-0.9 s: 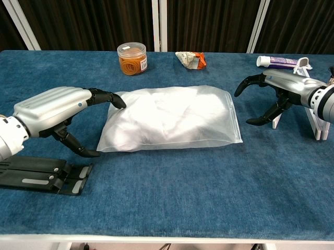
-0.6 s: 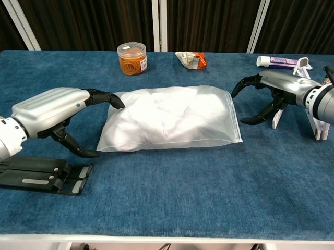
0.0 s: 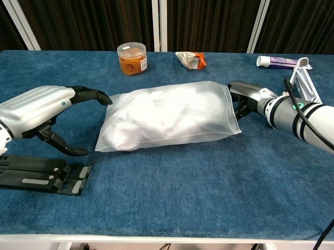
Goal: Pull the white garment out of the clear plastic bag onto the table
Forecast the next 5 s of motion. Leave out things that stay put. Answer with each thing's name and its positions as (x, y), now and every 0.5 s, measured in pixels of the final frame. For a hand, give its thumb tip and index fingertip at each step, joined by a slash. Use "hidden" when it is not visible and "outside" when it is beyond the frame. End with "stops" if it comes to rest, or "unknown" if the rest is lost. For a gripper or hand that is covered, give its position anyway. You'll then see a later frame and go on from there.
clear plastic bag: (169, 117) (158, 115) (170, 111) (169, 115) (167, 116) (167, 117) (167, 117) (168, 116) (168, 116) (168, 116) (164, 114)
white garment: (166, 116) (156, 114) (168, 110) (168, 114) (167, 115) (167, 116) (167, 116) (168, 115) (168, 115) (168, 115) (165, 113)
left robot hand: (88, 153)/(111, 103) (80, 150)/(103, 99) (62, 157)/(86, 104) (69, 171)/(94, 118) (78, 162)/(95, 119) (84, 153)/(92, 121) (88, 151)/(96, 125) (91, 148)/(102, 124) (93, 150)/(108, 127) (95, 148)/(109, 131) (92, 132)/(100, 129)
right robot hand: (223, 117)/(213, 99) (207, 107)/(199, 94) (215, 96)/(208, 85) (215, 108)/(210, 96) (215, 114)/(210, 101) (215, 115)/(210, 102) (215, 114)/(210, 101) (215, 113)/(210, 100) (215, 112)/(210, 99) (215, 111)/(209, 98) (212, 108)/(208, 94)

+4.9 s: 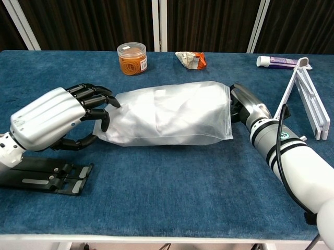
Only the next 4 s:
clear plastic bag: (166, 115) (154, 112) (139, 103) (123, 104) (103, 103) (93, 102) (96, 103) stops
white garment: (166, 114) (157, 109) (160, 97) (175, 85) (215, 88) (257, 97) (273, 108) (266, 112) (266, 112)
left robot hand: (95, 136)/(104, 130) (79, 115)/(84, 125) (61, 102)/(66, 116) (53, 95)/(58, 109) (33, 87)/(38, 100) (23, 88)/(30, 89) (27, 99)/(34, 66) outside outside
right robot hand: (213, 111)/(208, 97) (208, 97)/(206, 81) (218, 66)/(219, 50) (242, 27)/(244, 12) outside outside (259, 61)/(252, 32) outside outside

